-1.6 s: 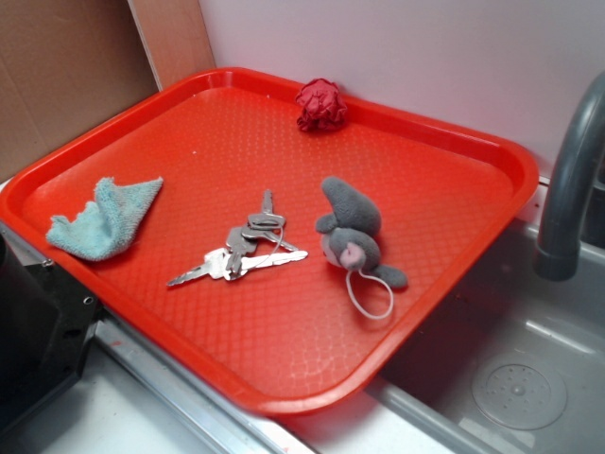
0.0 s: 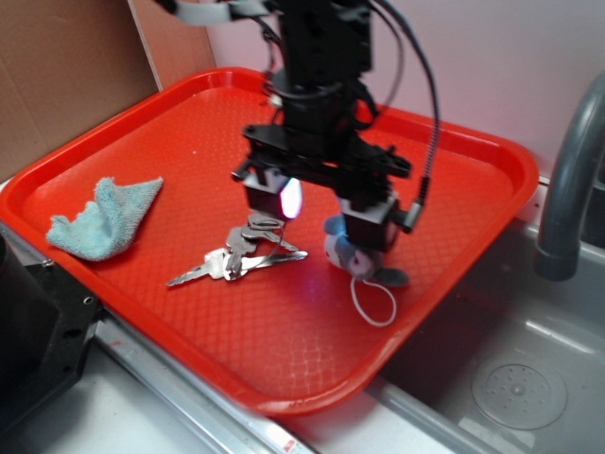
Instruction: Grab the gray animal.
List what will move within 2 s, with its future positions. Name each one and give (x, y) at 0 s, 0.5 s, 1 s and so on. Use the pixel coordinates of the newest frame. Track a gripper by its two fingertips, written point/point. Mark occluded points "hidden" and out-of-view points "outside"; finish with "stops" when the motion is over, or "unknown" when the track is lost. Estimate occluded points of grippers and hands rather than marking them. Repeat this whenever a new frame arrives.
gray plush animal: (359, 242) (311, 209) (231, 147) (105, 42) (76, 6)
bunch of silver keys: (246, 248) (226, 251) (214, 253) stops
robot's right gripper: (292, 225)/(367, 245) (320, 252)/(379, 269) (214, 159)/(265, 156) (108, 61)/(151, 56) outside/(129, 2)

